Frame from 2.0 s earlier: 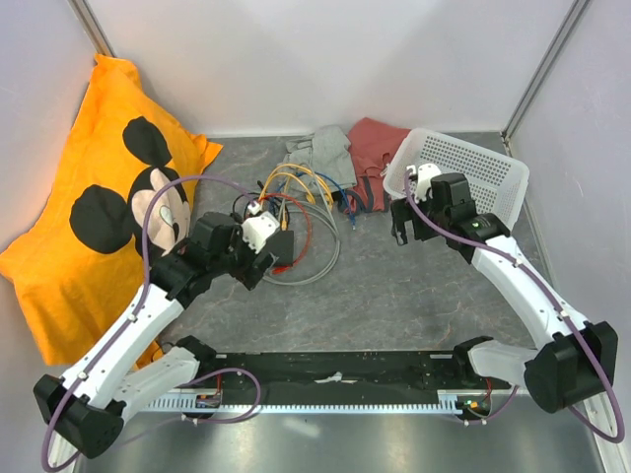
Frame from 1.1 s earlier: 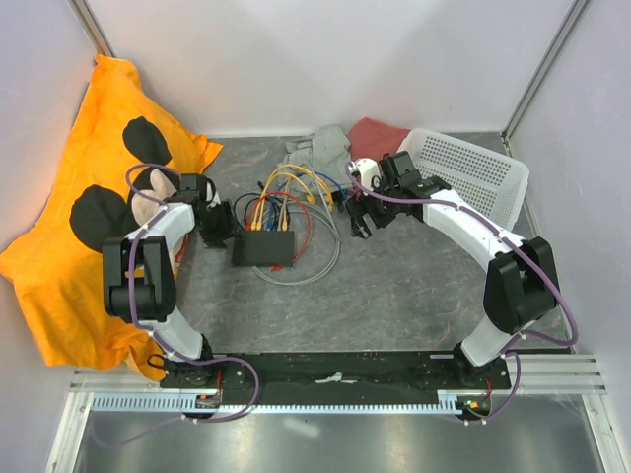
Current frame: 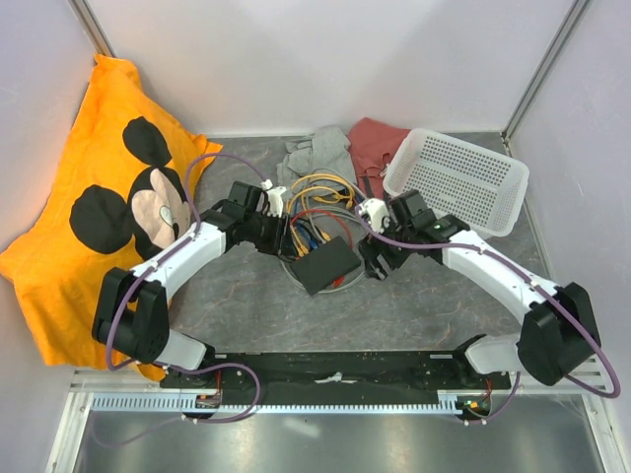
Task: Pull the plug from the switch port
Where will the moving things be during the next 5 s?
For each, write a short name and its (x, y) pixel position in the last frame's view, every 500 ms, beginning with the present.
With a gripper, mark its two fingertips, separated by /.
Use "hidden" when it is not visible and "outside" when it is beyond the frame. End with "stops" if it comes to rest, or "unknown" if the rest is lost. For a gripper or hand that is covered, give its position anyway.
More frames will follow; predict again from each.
black network switch: (325, 265) (325, 265) (326, 264) (327, 263) (336, 269) (345, 273) stops
bundle of coloured network cables: (322, 226) (322, 226) (322, 227) (321, 228) (313, 242) (312, 250) (317, 249) stops
robot's left gripper: (292, 252)/(297, 253) (288, 244)/(288, 244) (289, 255)/(289, 255) (299, 272)/(299, 272) (313, 292)/(313, 292) (326, 287)/(326, 287) (319, 235)/(337, 258) (284, 257)/(297, 284) (271, 257)/(286, 286) (270, 221)/(292, 249) (269, 212)/(292, 237)
robot's right gripper: (365, 274)/(380, 257) (361, 269)/(361, 269) (360, 265)/(361, 265) (357, 262)/(358, 262) (358, 266)/(360, 265) (362, 262)/(364, 261) (354, 235)/(355, 234) (334, 226)/(334, 226) (286, 237)/(287, 236) (316, 256)/(327, 235) (343, 253)/(355, 234)

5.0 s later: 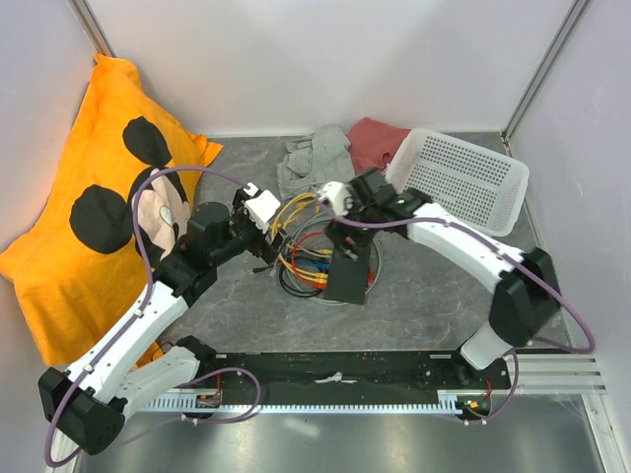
robot's left gripper: (267, 211)/(290, 235) (312, 260)/(321, 273) (335, 244)/(344, 252) (333, 231)/(344, 238) (335, 246)/(345, 252) (339, 264)/(349, 272) (323, 251)/(335, 257) (327, 256)/(334, 259) stops
robot's right gripper: (339, 255)/(350, 236) (368, 245)/(376, 241) (377, 245)/(380, 245) (375, 244)/(379, 243) (373, 251)/(377, 250) (366, 249)/(370, 248) (365, 241)/(369, 239) (357, 267)/(357, 267) (361, 276)/(361, 276) stops

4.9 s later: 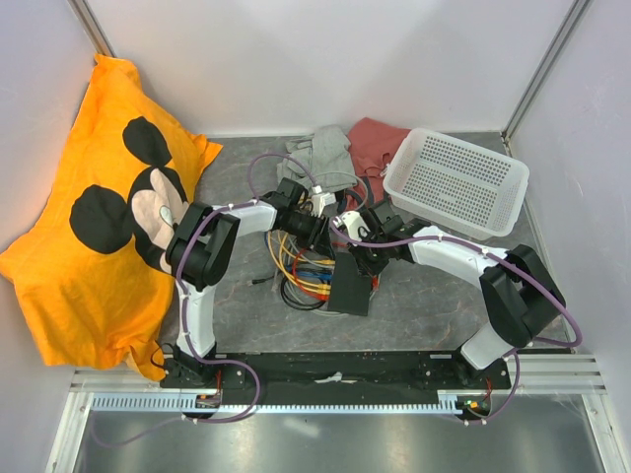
robot's left gripper: (330, 256)/(334, 257) (330, 257)/(334, 259) (332, 259)/(335, 261) (332, 261)/(334, 262) (333, 261)/(334, 262) (332, 261)/(333, 262) (332, 261)/(333, 261) (331, 260)/(332, 261) (325, 258)/(325, 258) (322, 256)/(322, 256) (311, 251)/(311, 251)

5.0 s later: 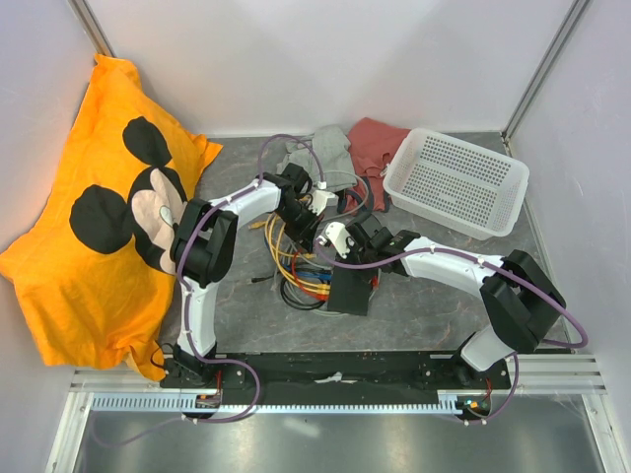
black network switch: (350, 284) (349, 283) (349, 283) (349, 283) (349, 283) (349, 283) (349, 283) (350, 283) (350, 280) (352, 279) (363, 276)
robot's left gripper: (310, 251)/(310, 251) (306, 252)/(306, 252) (307, 253)/(307, 253) (315, 250)/(318, 253) (315, 250)/(321, 256) (325, 259)/(328, 261) (322, 312)/(322, 312) (338, 315)/(338, 315) (361, 306)/(361, 306) (328, 303)/(328, 303) (341, 306)/(341, 306)
robot's right gripper: (354, 274)/(354, 274) (353, 274)/(353, 274) (353, 274)/(353, 274) (353, 274)/(353, 274) (354, 274)/(354, 274) (369, 253)/(369, 253) (375, 274)/(375, 274) (383, 272)/(383, 272) (397, 264)/(397, 264) stops

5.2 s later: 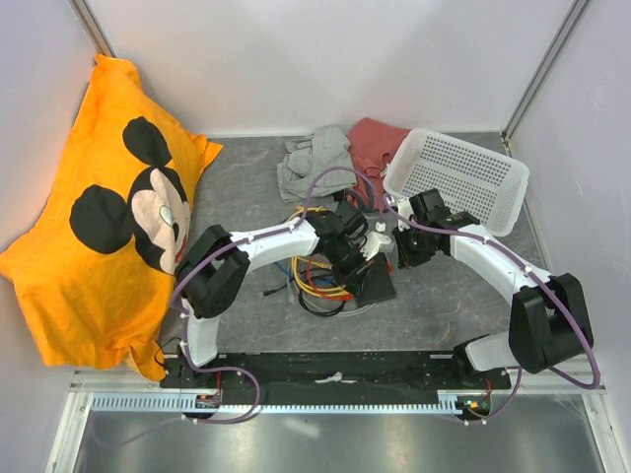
robot's left gripper: (359, 296)/(359, 296) (318, 256)/(327, 256) (330, 256)/(338, 256) (340, 264)/(346, 265) (341, 266)/(345, 266) (342, 268)/(346, 269) (343, 268)/(345, 269) stops
robot's right gripper: (399, 266)/(399, 266) (380, 272)/(380, 272) (371, 274)/(371, 274) (371, 271)/(371, 271) stops

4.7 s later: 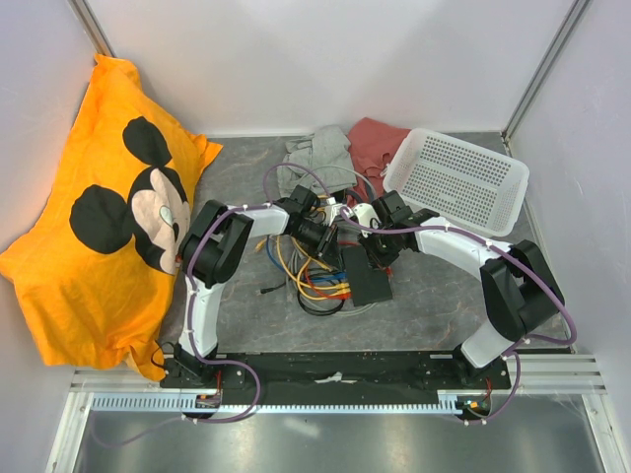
bundle of coloured network cables: (317, 253) (317, 253) (316, 253) (311, 251) (306, 248) stops
robot's left gripper: (341, 270)/(342, 270) (339, 270)/(340, 270) (334, 269)/(335, 269) (317, 262)/(318, 262) (305, 251)/(305, 251) (310, 247)/(314, 250) (321, 251)/(325, 254) (324, 257)/(329, 259) (333, 267)/(337, 268) stops

